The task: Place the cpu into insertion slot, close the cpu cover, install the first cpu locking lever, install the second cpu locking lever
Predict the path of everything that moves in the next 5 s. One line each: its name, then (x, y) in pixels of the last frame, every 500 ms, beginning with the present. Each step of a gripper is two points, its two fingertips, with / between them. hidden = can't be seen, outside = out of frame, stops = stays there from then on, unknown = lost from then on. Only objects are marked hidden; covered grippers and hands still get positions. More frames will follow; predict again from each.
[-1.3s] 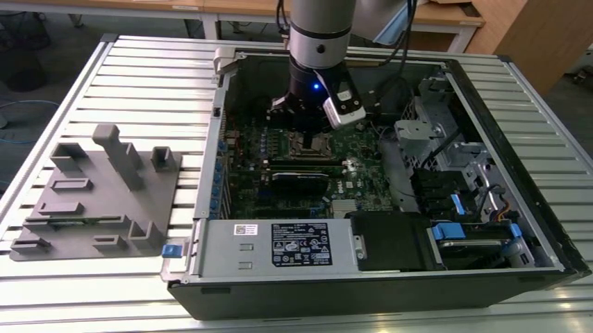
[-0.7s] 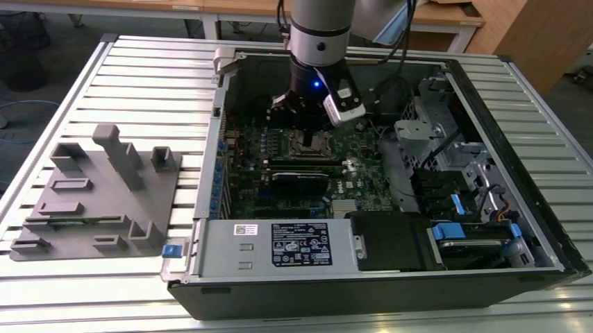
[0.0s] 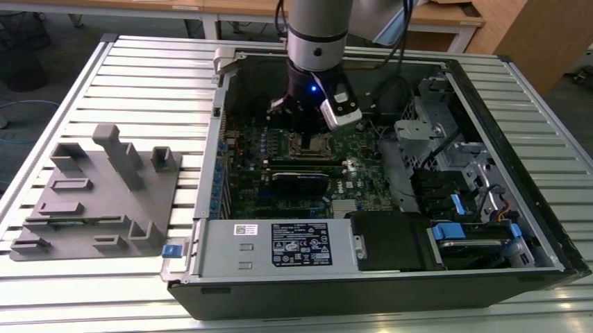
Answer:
gripper: (307, 153)/(307, 153) (305, 155)/(305, 155) (304, 155)/(304, 155) (304, 157)/(303, 157) (303, 158)/(303, 158) (302, 159)/(301, 159) (301, 161)/(300, 161) (299, 161)/(298, 161) (297, 162)/(296, 162) stops

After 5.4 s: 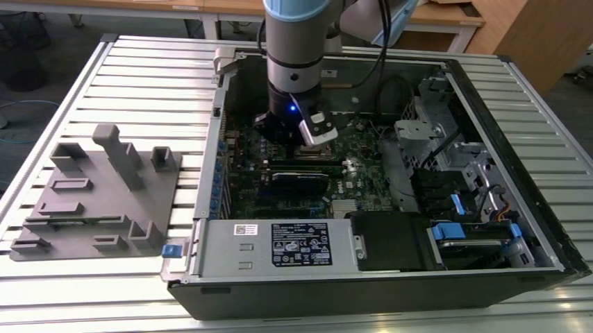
gripper: (292, 163)/(292, 163) (292, 162)/(291, 162) (290, 162)/(290, 162) (288, 162)/(288, 162) (287, 162)/(287, 162) (286, 162)/(286, 162) (286, 160)/(286, 160) (286, 156)/(286, 156) (287, 151)/(287, 151) (287, 150)/(287, 150) (292, 150)/(291, 150)

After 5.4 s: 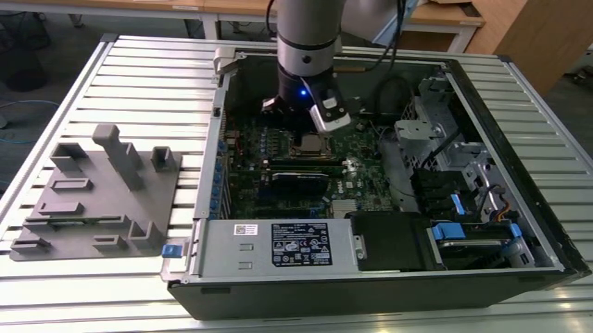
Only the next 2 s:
gripper: (299, 150)/(299, 150) (308, 150)/(308, 150) (312, 149)/(311, 149) (311, 145)/(311, 145) (312, 143)/(312, 143)

